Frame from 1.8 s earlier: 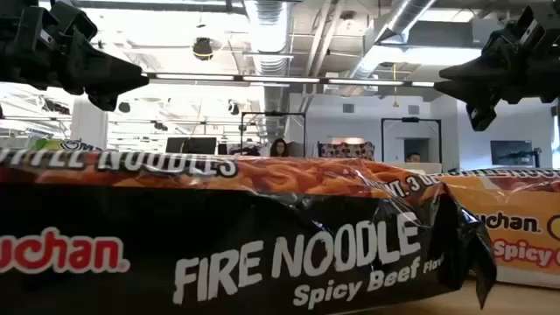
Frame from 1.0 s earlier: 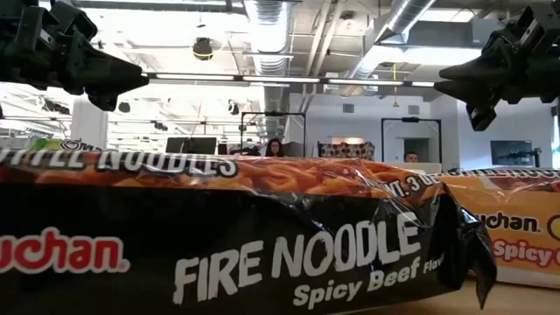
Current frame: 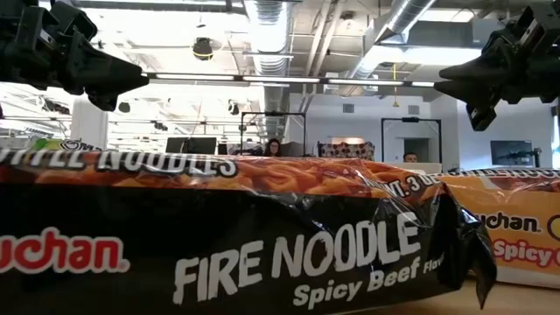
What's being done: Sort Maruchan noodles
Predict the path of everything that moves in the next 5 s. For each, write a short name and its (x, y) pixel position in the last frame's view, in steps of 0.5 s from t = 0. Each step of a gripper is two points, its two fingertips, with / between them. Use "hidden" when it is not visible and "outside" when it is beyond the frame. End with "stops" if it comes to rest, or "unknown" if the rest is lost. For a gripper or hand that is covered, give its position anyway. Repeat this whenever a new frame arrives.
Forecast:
robot's left gripper: (146, 81)/(139, 74) (146, 81)/(139, 74) (146, 81)/(139, 74) (146, 83)/(140, 72) (148, 84)/(144, 69) (150, 52)/(148, 37) outside outside (148, 4)/outside (148, 10)/outside (148, 12)/outside
robot's right gripper: (439, 78)/(434, 91) (439, 78)/(434, 91) (439, 78)/(434, 91) (439, 70)/(433, 84) (440, 48)/(433, 65) (449, 9)/(441, 27) outside (440, 10)/(440, 37) (439, 59)/(442, 83) (443, 118)/(448, 133) (465, 160)/(474, 175)

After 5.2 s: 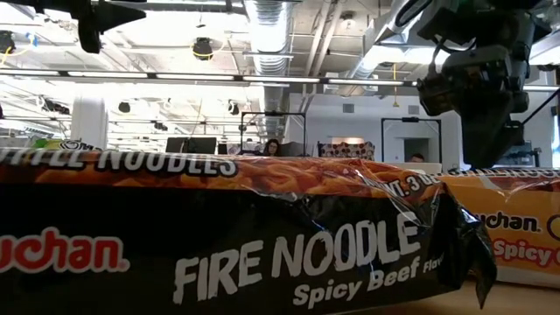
black Fire Noodle packet: hidden hidden hidden hidden hidden (434, 162) (402, 124) (382, 112) (386, 129) (384, 151) (382, 163)
robot's left gripper: (148, 13)/(148, 1) (147, 16)/(148, 4) (147, 16)/(148, 4) (147, 16)/(148, 4) (147, 16)/(148, 4) (147, 16)/(148, 4) (147, 18)/(148, 7) (142, 31)/(146, 22) (138, 34)/(143, 26) stops
robot's right gripper: (465, 162)/(474, 177) (464, 170)/(470, 180) (484, 182)/(489, 191) (479, 208)/(484, 210) (457, 192)/(458, 192) (430, 143)/(430, 143) (396, 99)/(396, 99) (381, 99)/(381, 99) (384, 116)/(384, 116) (379, 144)/(379, 143) (377, 151)/(377, 150)

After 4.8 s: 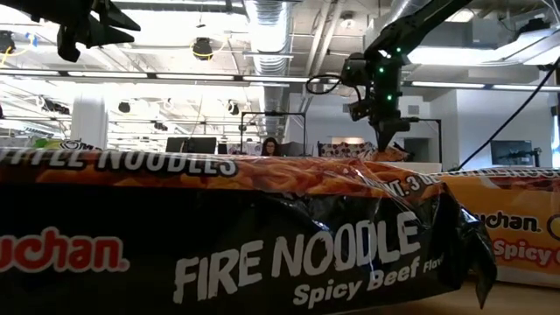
robot's left gripper: (136, 36)/(142, 28) (136, 36)/(142, 28) (136, 36)/(142, 28) (137, 35)/(142, 27) (137, 35)/(142, 27) (143, 30)/(147, 20) (145, 21)/(149, 2) outside (200, 22)/(202, 7) (238, 67)/(240, 54) (270, 112)/(271, 104)
robot's right gripper: (379, 151)/(379, 151) (379, 151)/(377, 149) (382, 152)/(379, 147) (384, 151)/(382, 145) (387, 150)/(385, 144) (371, 113)/(375, 109) (352, 75)/(358, 76) outside/(337, 8) outside stops

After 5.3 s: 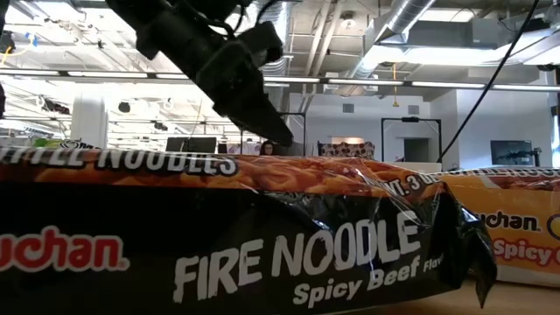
green lime noodle packet: hidden hidden hidden hidden (241, 162) (236, 138) (228, 97) (223, 90) (230, 102) (233, 134) (228, 152)
robot's left gripper: (289, 141)/(288, 138) (281, 161)/(275, 161) (268, 195)/(263, 202) (261, 196)/(260, 197) (254, 163)/(254, 164) (249, 132)/(249, 132) (235, 91)/(235, 91) (226, 87)/(226, 87) (232, 95)/(232, 95) (235, 133)/(235, 133) (233, 150)/(233, 150)
robot's right gripper: outside outside outside outside outside outside outside outside outside (320, 2)/(330, 9) (327, 14)/(336, 19)

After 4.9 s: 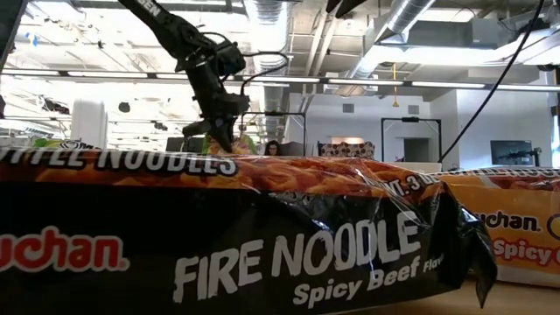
green lime noodle packet: (228, 151) (229, 153) (230, 154) (230, 156) (232, 157) (234, 158) stops
robot's left gripper: (232, 148)/(232, 148) (236, 159)/(235, 159) (239, 157)/(236, 160) (235, 158)/(232, 161) (233, 153)/(230, 157) (235, 155)/(234, 157) (236, 148)/(235, 150) (241, 145)/(240, 146) (249, 121)/(250, 121) (244, 59)/(245, 55) outside
robot's right gripper: (326, 13)/(336, 18) (327, 14)/(337, 20) (327, 14)/(336, 19) (327, 14)/(336, 19) (327, 14)/(336, 20) (328, 15)/(337, 20) (328, 15)/(338, 20) (329, 16)/(338, 21) (330, 16)/(339, 21) (342, 22)/(351, 28) (341, 17)/(350, 26)

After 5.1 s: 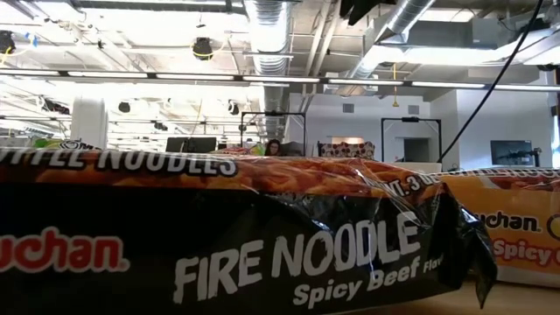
robot's right gripper: (340, 17)/(349, 27) (325, 9)/(335, 24) (307, 18)/(316, 35) (273, 72)/(279, 83) (278, 140)/(285, 143) (282, 172)/(290, 173) (286, 191)/(294, 189) (285, 190)/(286, 190) (282, 147)/(282, 147) (287, 99)/(287, 99) (288, 104)/(289, 104)

